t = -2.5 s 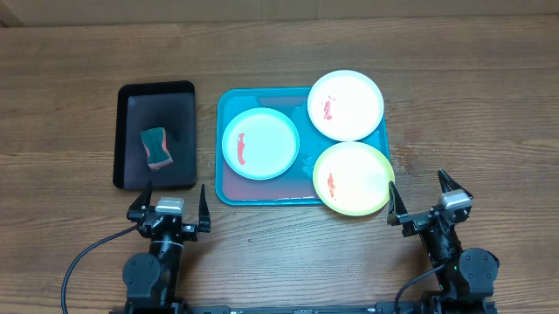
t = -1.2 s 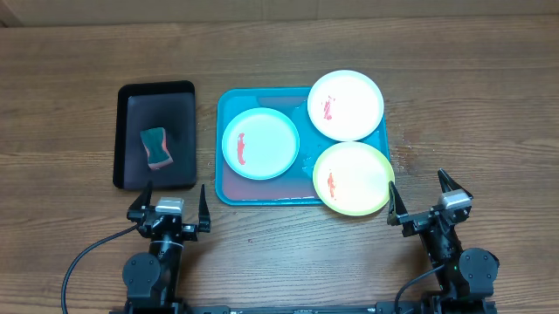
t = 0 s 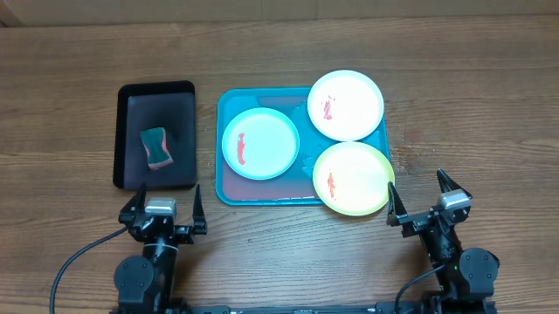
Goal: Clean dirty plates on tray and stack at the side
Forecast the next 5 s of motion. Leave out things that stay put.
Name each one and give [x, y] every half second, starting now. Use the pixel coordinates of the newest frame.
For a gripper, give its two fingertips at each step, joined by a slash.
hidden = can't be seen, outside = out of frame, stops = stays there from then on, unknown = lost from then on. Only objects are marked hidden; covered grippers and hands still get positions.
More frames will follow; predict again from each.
green and pink sponge: [156, 148] [156, 148] [156, 148] [156, 148] [156, 148] [156, 148] [157, 149] [157, 150] [155, 146] [141, 125] [172, 112]
robot's left gripper: [146, 184]/[196, 186] [134, 174]/[187, 175] [123, 135]/[180, 133] [134, 125]/[187, 122] [144, 129]/[193, 122] [116, 134]/[160, 118] [137, 147]/[164, 140] [153, 152]/[165, 149] [156, 145]/[157, 145] [141, 122]/[142, 122] [172, 111]/[172, 111]
robot's right gripper: [392, 182]/[437, 173] [402, 174]/[449, 164] [401, 140]/[448, 132] [383, 108]/[423, 108] [329, 99]/[357, 104] [296, 122]/[320, 124] [298, 124]/[322, 127] [296, 124]/[324, 127] [298, 124]/[322, 127] [299, 132]/[322, 134] [298, 137]/[310, 139]

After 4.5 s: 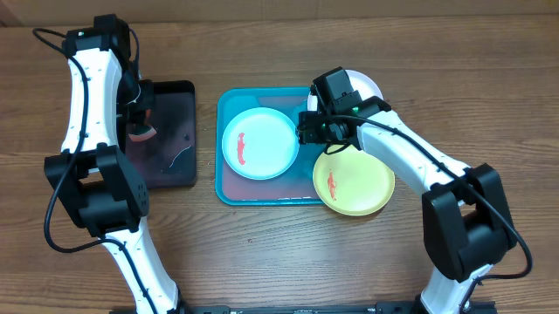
green and pink sponge: [141, 125] [172, 112] [212, 114] [244, 136] [252, 152] [260, 150] [255, 157] [249, 143] [257, 158] [268, 143] [256, 146]
robot's left gripper: [141, 122]/[142, 122] [172, 111]/[172, 111] [221, 107]/[222, 107] [248, 134]/[248, 134] [252, 152]/[253, 152] [260, 137]/[260, 138] [250, 159]/[251, 159] [254, 131]/[254, 131] [250, 167]/[250, 167] [266, 136]/[266, 136] [254, 158]/[254, 158]
robot's right gripper: [299, 132]/[322, 134] [298, 137]/[310, 139] [299, 142]/[304, 143] [301, 143]/[301, 143] [301, 143]/[302, 143] [303, 141]/[303, 142] [302, 144]/[302, 144] stops

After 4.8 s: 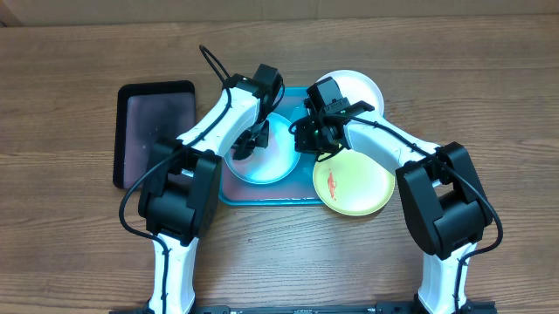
green and pink sponge: [244, 148] [273, 143] [257, 159] [257, 149] [256, 151] [272, 144] [262, 157] [259, 158] [262, 154] [254, 142] [238, 120]
light blue plate: [262, 148] [263, 147] [262, 149] [263, 147] [263, 147] [264, 147] [262, 149] [261, 151] [262, 147] [267, 143] [273, 140]
robot's left gripper: [239, 147]/[239, 147] [278, 139]/[278, 139] [236, 156]/[236, 156] [273, 141]/[273, 141] [236, 150]/[236, 150] [272, 137]/[272, 137] [245, 156]/[245, 156] [271, 144]/[271, 144] [259, 167]/[259, 167] [253, 137]/[253, 137] [227, 103]/[227, 103]

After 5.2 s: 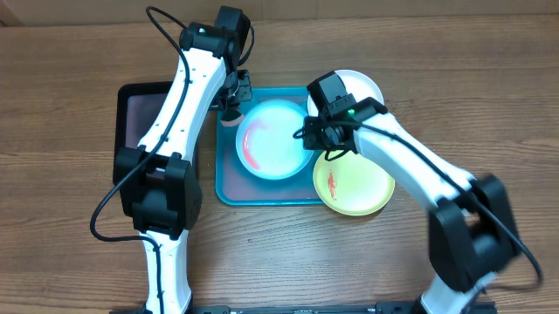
light blue plate: [275, 140] [285, 128] [301, 109] [303, 117] [304, 126] [352, 107] [438, 124] [434, 137] stops
yellow plate: [354, 178] [354, 178] [354, 178] [354, 178] [354, 178] [354, 178] [354, 178] [354, 178] [354, 178] [353, 178] [341, 180]
robot's right gripper: [317, 138]/[317, 138] [333, 125]/[333, 125] [337, 117]/[337, 117] [340, 112]/[340, 112] [332, 134]/[332, 134] [404, 121]/[404, 121] [469, 153]/[469, 153] [452, 161]/[464, 176] [410, 160]/[426, 170] [385, 179]/[394, 183] [389, 187]/[389, 187]

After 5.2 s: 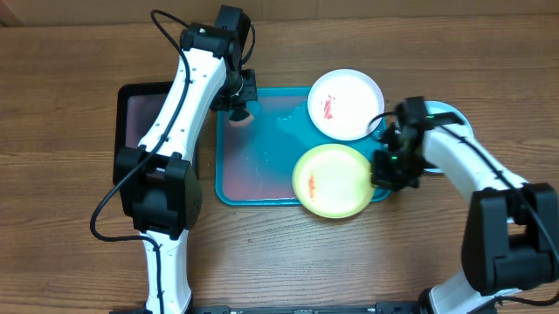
green and pink sponge: [240, 113] [240, 113] [239, 114] [248, 132] [252, 149] [255, 156] [259, 160] [262, 160] [262, 153] [263, 147] [256, 156]
yellow plate: [334, 181] [301, 163] [274, 149] [272, 148] [272, 150] [271, 151] stops
robot's left gripper: [239, 106]/[239, 106] [238, 108]/[239, 108] [238, 108]/[239, 107] [248, 120]/[248, 120] [256, 147]/[256, 147] [277, 158]/[277, 158] [245, 146]/[245, 146] [281, 140]/[281, 140] [249, 148]/[249, 148] [284, 146]/[284, 146] [243, 161]/[243, 161]
robot's right gripper: [373, 187]/[373, 187] [314, 159]/[314, 159] [308, 151]/[320, 156] [309, 156]/[310, 157] stops

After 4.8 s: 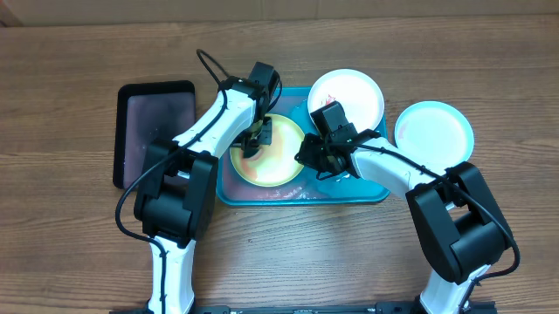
green and pink sponge: [251, 147] [259, 161] [255, 144] [265, 142] [253, 111] [243, 109] [242, 113] stops
yellow plate: [267, 150] [268, 153] [267, 150] [269, 149] [272, 156] [293, 149] [321, 123] [324, 114] [319, 123] [356, 136] [440, 111]
robot's left gripper: [244, 146]/[244, 146] [274, 156]/[274, 156] [240, 151]/[240, 151] [278, 153]/[279, 153] [253, 92]/[253, 92] [242, 102]/[242, 102] [241, 107]/[241, 107] stops
robot's right gripper: [307, 157]/[307, 158] [307, 157]/[308, 158] [306, 158]/[307, 158] [307, 158]/[307, 158] [309, 163]/[309, 163] [339, 150]/[339, 150] [368, 134]/[368, 134] [365, 129]/[365, 129] [357, 141]/[357, 141] [390, 139]/[390, 139] [470, 146]/[470, 146]

